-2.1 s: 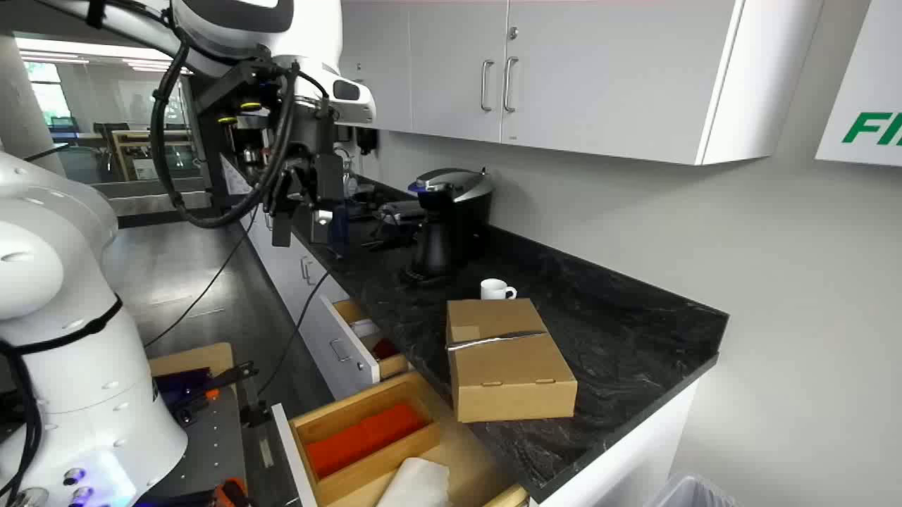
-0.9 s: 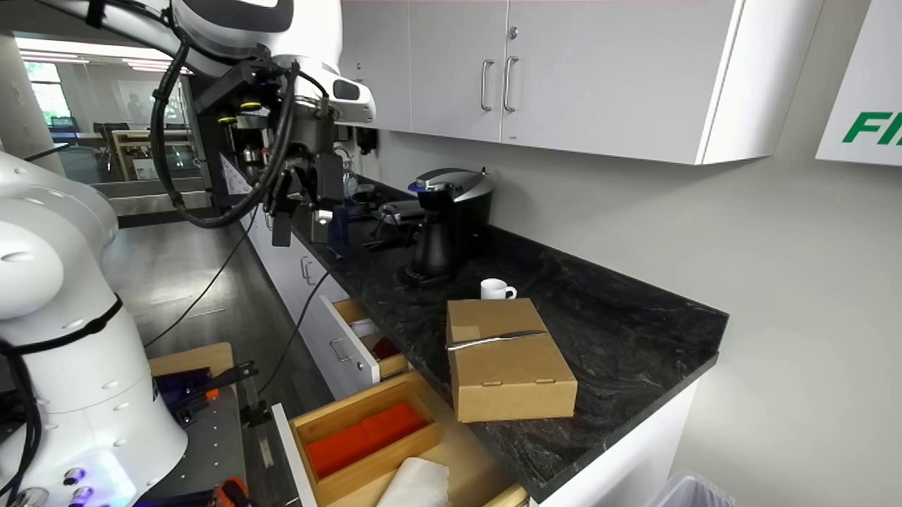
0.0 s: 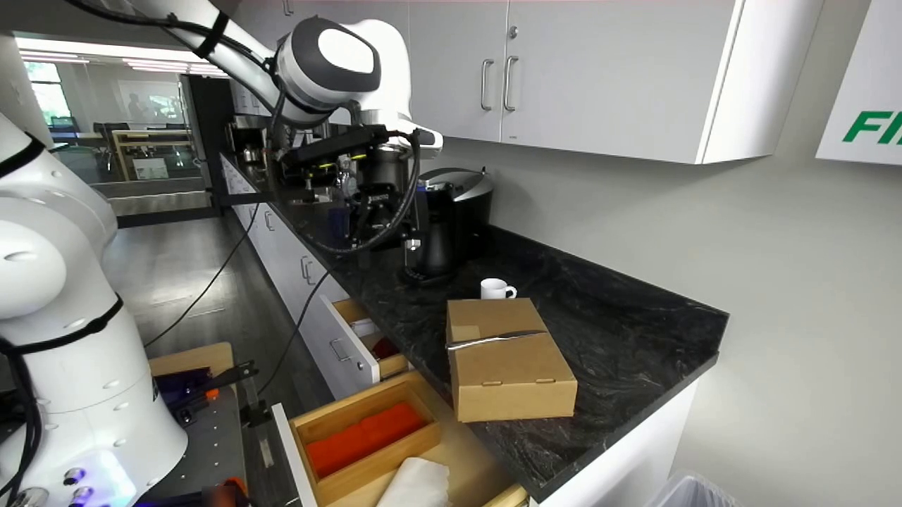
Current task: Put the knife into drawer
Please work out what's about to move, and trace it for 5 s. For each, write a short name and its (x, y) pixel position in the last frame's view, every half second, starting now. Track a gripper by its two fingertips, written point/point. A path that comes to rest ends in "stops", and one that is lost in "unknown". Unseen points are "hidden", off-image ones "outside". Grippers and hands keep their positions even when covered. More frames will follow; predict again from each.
gripper: (409, 266)/(366, 268) (426, 277)/(383, 276) (441, 270)/(398, 273) (471, 260)/(428, 271) (468, 267)/(429, 274) (472, 266)/(431, 271) (490, 254)/(451, 257) (489, 250)/(453, 244) (495, 267)/(459, 256) (499, 287)/(464, 271) (498, 296)/(464, 279)

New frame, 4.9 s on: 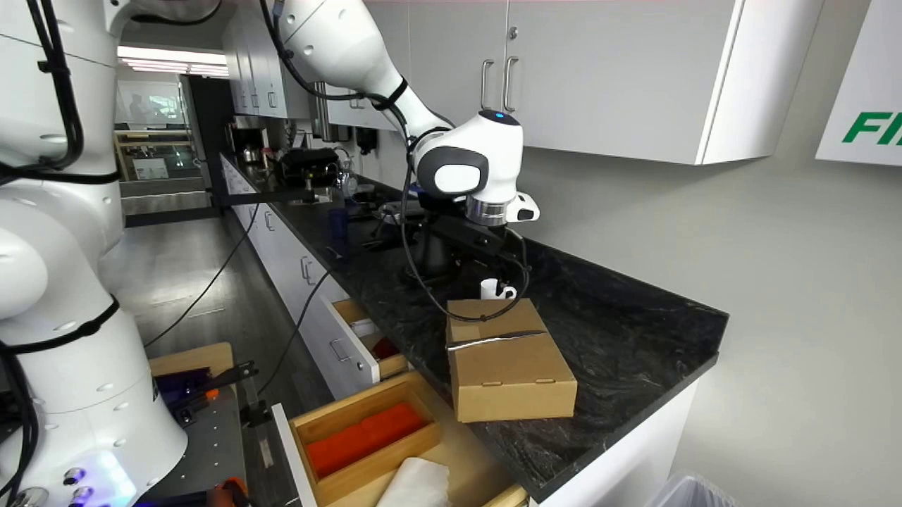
gripper: (499, 293)/(466, 277) (490, 312)/(457, 293) (482, 337)/(449, 317) (483, 340)/(449, 321) (485, 340)/(451, 320) (507, 353)/(477, 332) (497, 355)/(474, 333) (512, 353)/(491, 330) (515, 350)/(493, 327) (494, 349)/(473, 326) (473, 356)/(453, 332)

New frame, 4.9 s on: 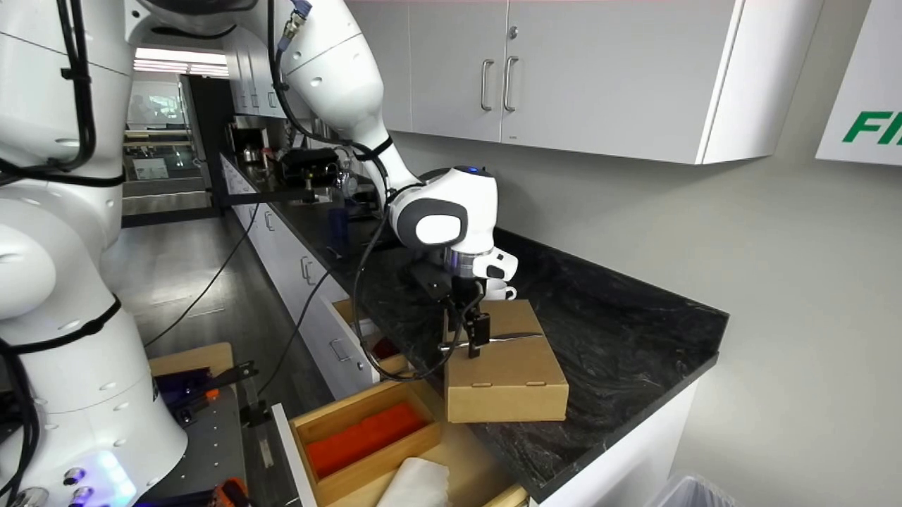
gripper: (475, 356)/(455, 332) (474, 354)/(453, 330) (474, 353)/(453, 330) (471, 353)/(455, 336) (465, 349)/(460, 344) (465, 349)/(460, 344) (463, 346)/(458, 341) (463, 344)/(459, 339) (465, 339)/(460, 335) (477, 306)/(472, 302) (461, 241)/(461, 241)

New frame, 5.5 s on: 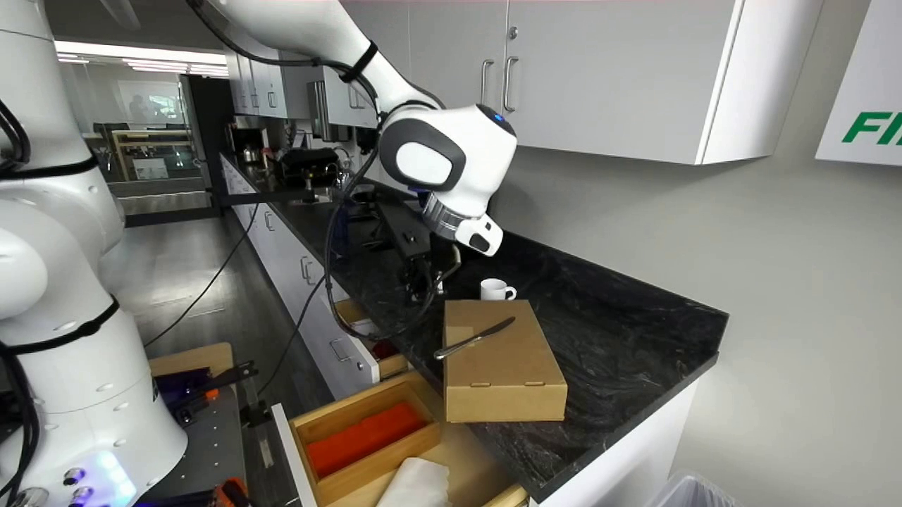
gripper: (410, 307)/(410, 306) (416, 325)/(414, 321) (446, 331)/(431, 313) (461, 334)/(426, 315) (461, 339)/(423, 326) (475, 331)/(437, 320) (496, 324)/(458, 314) (507, 338)/(470, 327) (515, 344)/(479, 330) (511, 344)/(476, 329) (504, 347)/(469, 331)

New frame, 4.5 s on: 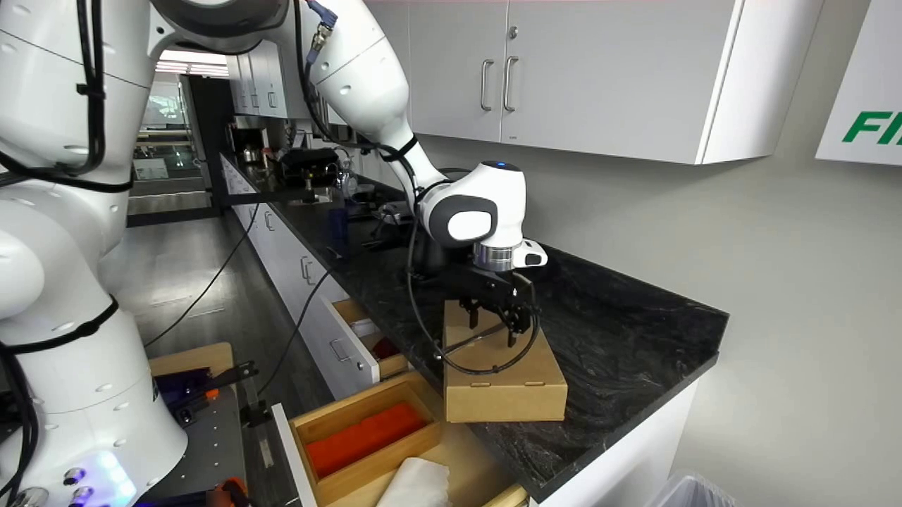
silver table knife: (476, 337) (476, 337) (476, 337) (476, 337) (476, 337) (473, 335) (472, 318) (449, 310) (402, 319) (373, 333) (355, 352)
gripper: (512, 344)/(477, 329) (505, 347)/(470, 331) (487, 348)/(453, 331) (479, 350)/(448, 335) (470, 350)/(455, 343) (465, 348)/(460, 345) (471, 332)/(465, 329) (456, 315)/(451, 312) (400, 323)/(396, 319) (361, 338)/(357, 333) (338, 358)/(336, 352)

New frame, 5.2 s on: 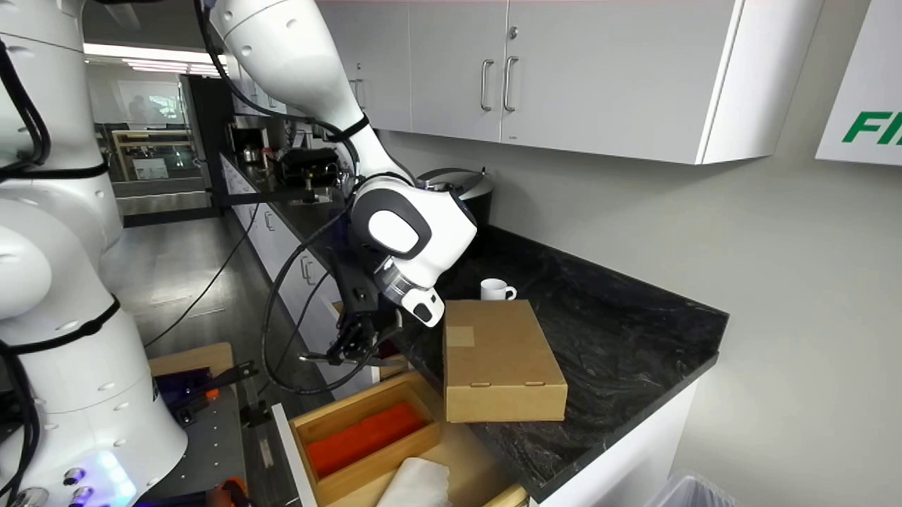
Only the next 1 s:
silver table knife: (348, 359) (356, 372) (369, 451)
gripper: (335, 364)/(333, 358) (343, 371)/(341, 365) (346, 379)/(340, 360)

